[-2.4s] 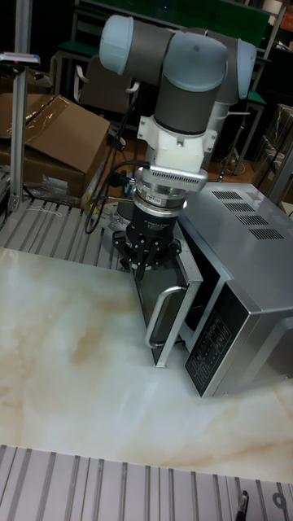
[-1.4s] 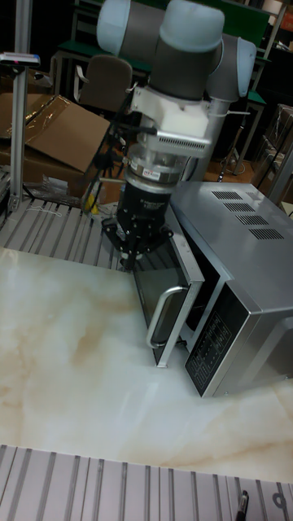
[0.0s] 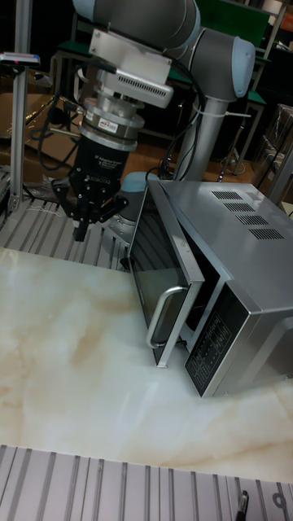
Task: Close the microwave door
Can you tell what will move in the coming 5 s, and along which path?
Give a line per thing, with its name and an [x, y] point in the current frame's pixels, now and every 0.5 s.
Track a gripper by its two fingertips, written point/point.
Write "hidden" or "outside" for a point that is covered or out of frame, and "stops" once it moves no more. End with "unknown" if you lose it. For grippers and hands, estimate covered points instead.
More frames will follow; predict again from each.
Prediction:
black two-finger gripper: [76, 240]/[81, 241] [74, 247]/[80, 248] [72, 256]/[78, 257] [71, 262]/[78, 262] [76, 264]/[81, 265] [80, 267]/[85, 268] [81, 268]/[86, 269] [77, 267]/[82, 268] [79, 271]/[84, 272] [101, 279]/[106, 280] [121, 280]/[126, 281]

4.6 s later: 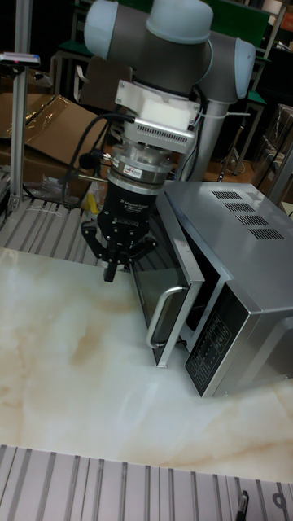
microwave door with silver handle: [163, 271] [163, 271] [163, 271] [163, 271] [163, 271] [163, 271] [163, 271] [163, 271] [164, 271] [168, 270] [171, 270]
black two-finger gripper: [106, 280]/[111, 282] [125, 280]/[130, 281] [129, 277]/[133, 278] [122, 272]/[127, 273] [122, 269]/[127, 271] [134, 269]/[139, 271] [146, 270]/[150, 271] [156, 271]/[160, 272] [165, 272]/[170, 273] [171, 271]/[175, 272] [175, 271]/[180, 272]

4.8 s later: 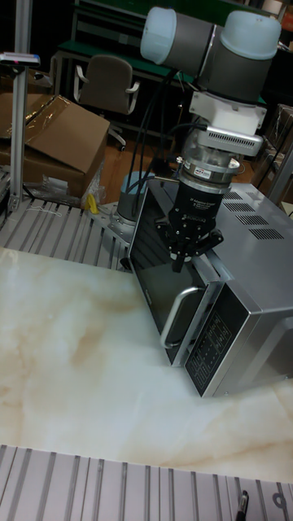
black two-finger gripper: [174, 271]/[179, 272] [177, 270]/[182, 271] [180, 270]/[185, 271] [180, 270]/[185, 271] [180, 270]/[184, 271] [179, 270]/[183, 271] stops

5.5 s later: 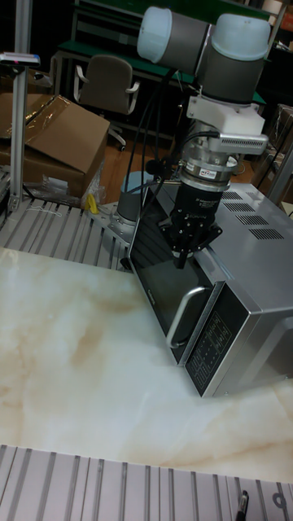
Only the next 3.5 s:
black two-finger gripper: [177, 267]/[181, 268] [177, 266]/[181, 267] [177, 266]/[182, 266] [177, 265]/[182, 266] [152, 250]/[157, 251] [144, 252]/[149, 253] [141, 249]/[145, 250] [144, 239]/[149, 240]

